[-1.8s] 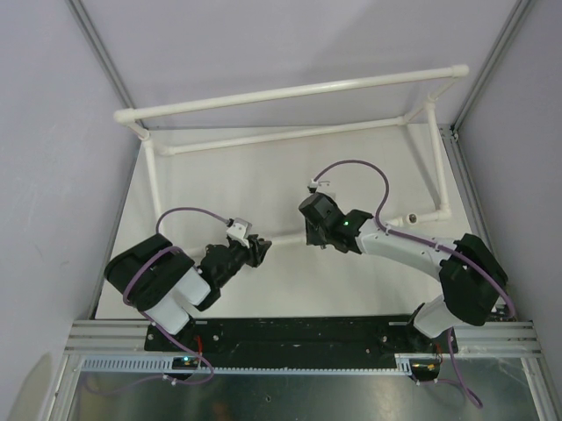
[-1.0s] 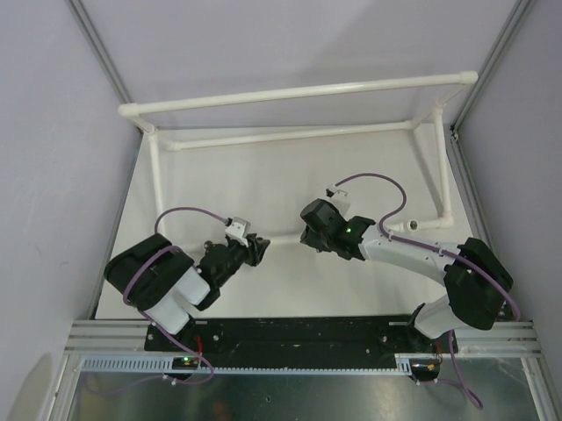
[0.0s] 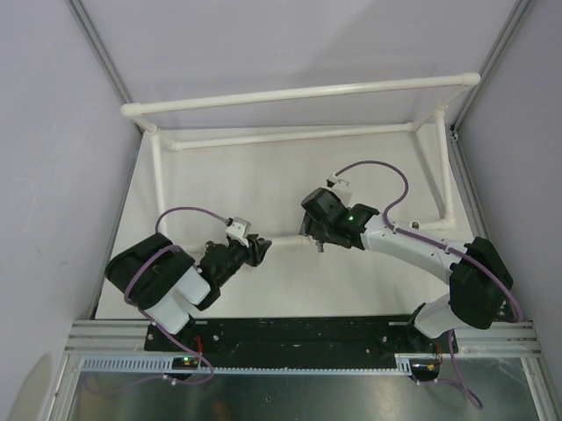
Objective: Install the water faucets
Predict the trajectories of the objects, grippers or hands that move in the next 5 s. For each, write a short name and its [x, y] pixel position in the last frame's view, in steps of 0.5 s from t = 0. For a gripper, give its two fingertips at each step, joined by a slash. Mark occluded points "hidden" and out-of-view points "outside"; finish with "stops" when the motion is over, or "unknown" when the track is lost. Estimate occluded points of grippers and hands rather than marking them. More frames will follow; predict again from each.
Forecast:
robot's right gripper: [305, 229]/[325, 234] [311, 230]/[331, 229] [313, 231]/[327, 230] [318, 234]/[323, 233] [317, 237]/[324, 237] [316, 238]/[323, 241] [317, 239]/[324, 244] [316, 240]/[321, 247] [310, 236]/[315, 243] [324, 232]/[332, 229] [323, 241]/[323, 233]

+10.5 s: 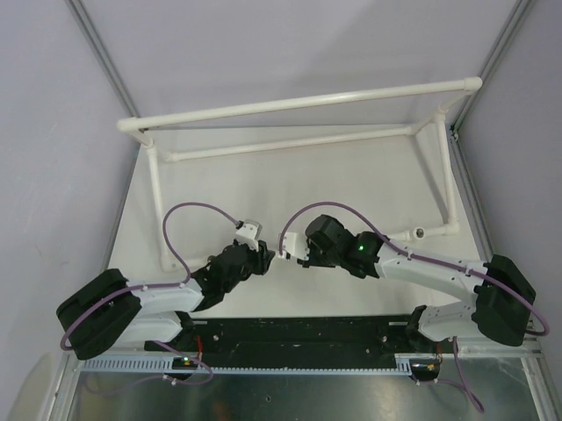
robot's right gripper: [317, 256]/[317, 248] [315, 257]/[317, 250] [314, 258]/[316, 250] [313, 258]/[316, 251] [312, 259]/[316, 252] [312, 259]/[316, 252] [311, 257]/[317, 252] [311, 255]/[318, 252] [310, 254]/[318, 254] [306, 264]/[313, 267] [309, 267]/[315, 270]

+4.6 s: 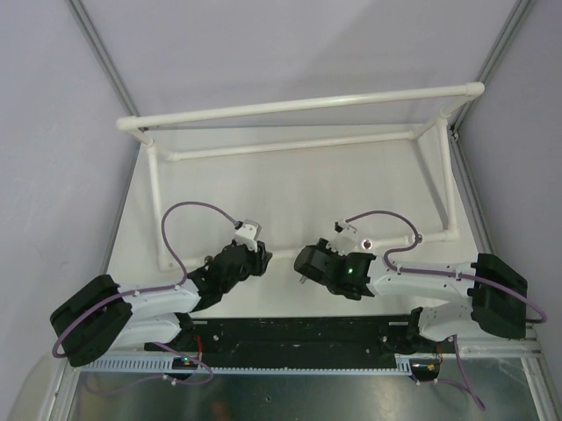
white faucet with chrome knob: [311, 268] [319, 268] [337, 259] [324, 260] [321, 260] [324, 260] [326, 259] [328, 258] [326, 253] [322, 247] [320, 241]
robot's left gripper: [261, 250]/[271, 253] [261, 250]/[271, 253] [253, 246]/[276, 255] [254, 216]/[272, 235] [278, 231]/[282, 261] [301, 243]/[300, 273] [306, 248]/[306, 267] [310, 253]/[309, 262] [309, 246]/[309, 255] [302, 237]/[303, 245] [297, 225]/[298, 233]
robot's right gripper: [305, 265]/[312, 268] [314, 265]/[320, 268] [335, 262]/[342, 261] [321, 271]/[323, 264] [324, 275]/[322, 267] [325, 276]/[322, 267] [323, 274]/[321, 266] [324, 273]/[322, 265] [324, 261]/[323, 252] [317, 256]/[316, 241] [304, 248]/[305, 237]

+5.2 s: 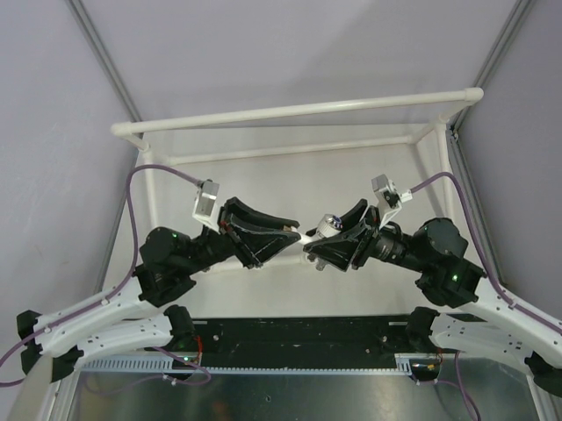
white faucet with chrome knob: [319, 239] [328, 242] [331, 246] [330, 246] [330, 246] [329, 246] [329, 245] [329, 244] [329, 244] [331, 243] [337, 242]
robot's left gripper: [298, 225]/[299, 233] [317, 243]/[317, 253] [320, 249]/[318, 267] [316, 245]/[318, 259] [317, 248]/[319, 263] [318, 248]/[320, 259] stops
robot's right gripper: [305, 244]/[307, 232] [320, 248]/[321, 237] [324, 252]/[325, 243] [324, 251]/[325, 242] [324, 250]/[325, 242] [323, 251]/[324, 243] [324, 249]/[325, 240] [321, 249]/[323, 237] [330, 255]/[331, 240] [322, 256]/[323, 242] [320, 253]/[320, 246]

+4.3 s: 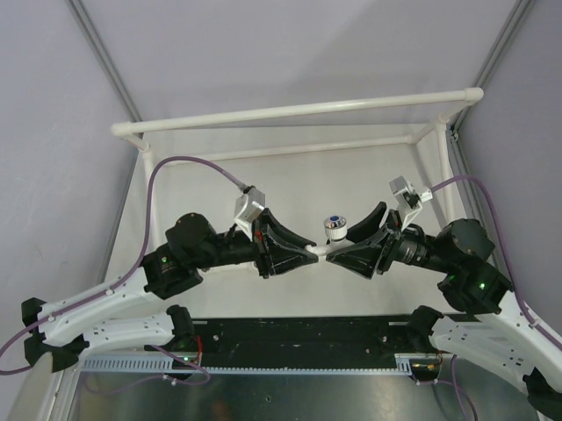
white faucet with chrome knob: [329, 244] [335, 243] [341, 242] [348, 233] [349, 236] [339, 247] [336, 250] [332, 253] [330, 254] [327, 255] [323, 255]
robot's left gripper: [316, 247]/[317, 254] [317, 249]/[318, 255] [317, 243]/[320, 257] [277, 219]/[291, 243] [254, 242]/[276, 262] [248, 248]/[270, 267] [238, 247]/[265, 252] [229, 258]/[256, 253] [226, 258]/[255, 254] [236, 255]/[263, 257] [243, 256]/[266, 260]
robot's right gripper: [326, 255]/[326, 241] [320, 253]/[321, 246] [324, 252]/[325, 245] [339, 236]/[343, 231] [342, 243]/[349, 239] [332, 257]/[338, 252] [330, 260]/[336, 255] [329, 262]/[336, 257] [327, 264]/[334, 259] stops

